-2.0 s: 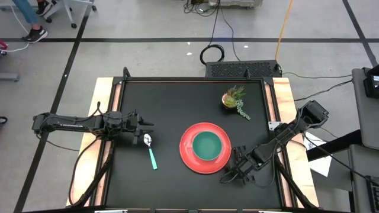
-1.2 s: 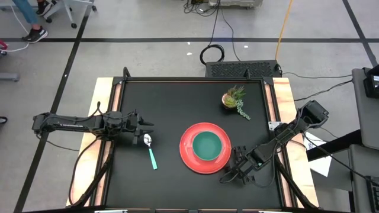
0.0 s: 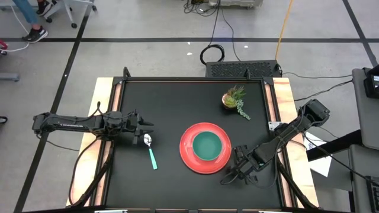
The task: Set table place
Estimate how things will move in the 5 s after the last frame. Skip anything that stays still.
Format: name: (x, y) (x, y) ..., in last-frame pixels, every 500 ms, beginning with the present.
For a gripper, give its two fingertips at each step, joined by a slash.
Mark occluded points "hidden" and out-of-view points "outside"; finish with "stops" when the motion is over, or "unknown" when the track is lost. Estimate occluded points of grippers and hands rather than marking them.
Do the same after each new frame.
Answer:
fork with blue handle: hidden hidden hidden (245, 154) (245, 153) (239, 152) (229, 149) (236, 147) (233, 149) (228, 149) (229, 147)
right gripper: (245, 163)/(248, 166) (242, 160)/(245, 164) (240, 157)/(242, 161) (243, 153)/(243, 156) (246, 151)/(244, 155) (241, 151)/(238, 154) (231, 147)/(228, 150) (237, 146)/(234, 148) (234, 146)/(231, 147) (230, 146)/(226, 147) (231, 144)/(227, 145)

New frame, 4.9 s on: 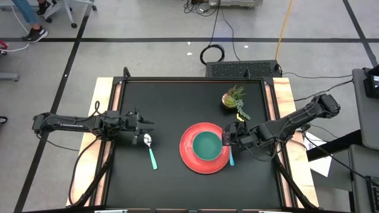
fork with blue handle: (229, 147) (229, 147) (228, 147) (226, 144) (226, 143) (225, 143) (225, 144) (225, 144) (222, 144) stops
right gripper: (231, 144)/(227, 145) (231, 144)/(227, 145) (229, 144)/(226, 145) (228, 142)/(224, 142) (227, 141)/(224, 141) (227, 140)/(223, 141) (227, 141)/(223, 142) (226, 142)/(223, 142) (224, 142)/(220, 143) stops

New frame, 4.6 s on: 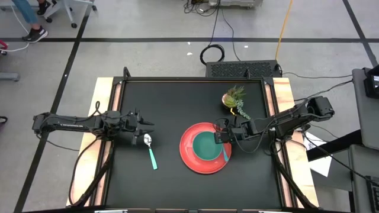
right gripper: (223, 141)/(220, 142) (222, 141)/(219, 142) (221, 141)/(218, 142) (221, 141)/(217, 142) (221, 141)/(215, 142) (222, 140)/(213, 143) (222, 140)/(213, 143) (224, 136)/(216, 138) (226, 128)/(218, 130) (228, 123)/(222, 125) (231, 121)/(227, 122)

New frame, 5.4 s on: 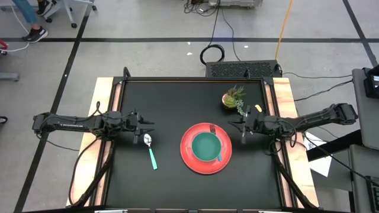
left gripper: (155, 123)/(155, 129) (155, 123)/(154, 129) (155, 122)/(154, 128) (155, 122)/(155, 128) (155, 125)/(154, 131) (155, 131)/(152, 138) (153, 138)/(151, 143) (153, 142)/(151, 146) (153, 146)/(151, 150) (153, 147)/(149, 153) (150, 146)/(147, 152)
right gripper: (232, 122)/(227, 122) (233, 120)/(230, 121) (235, 120)/(232, 121) (235, 121)/(233, 122) (237, 122)/(237, 123) stops

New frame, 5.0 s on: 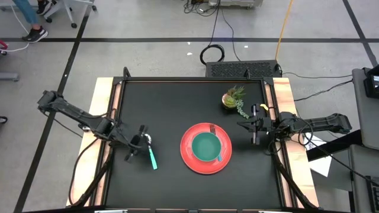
left gripper: (150, 146)/(147, 152) (155, 145)/(149, 150) (159, 139)/(155, 144) (155, 141)/(150, 147) (154, 144)/(147, 150) (154, 147)/(144, 152) (153, 150)/(142, 154) (155, 151)/(143, 156) stops

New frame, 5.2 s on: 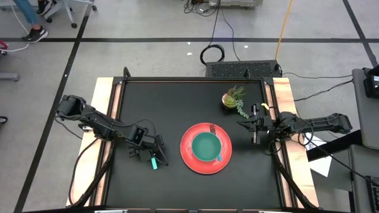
spoon with mint handle: (151, 151) (150, 153) (154, 152) (162, 153) (169, 153) (174, 150) (175, 146) (164, 132) (156, 120) (149, 116) (147, 116)
left gripper: (155, 153)/(146, 155) (152, 154)/(148, 156) (157, 153)/(153, 155) (164, 153)/(160, 155) (171, 152)/(167, 154) (177, 149)/(174, 152) (179, 145)/(177, 148) (170, 130)/(169, 134) (162, 117)/(161, 121) (154, 113)/(154, 116) (151, 114)/(151, 118)

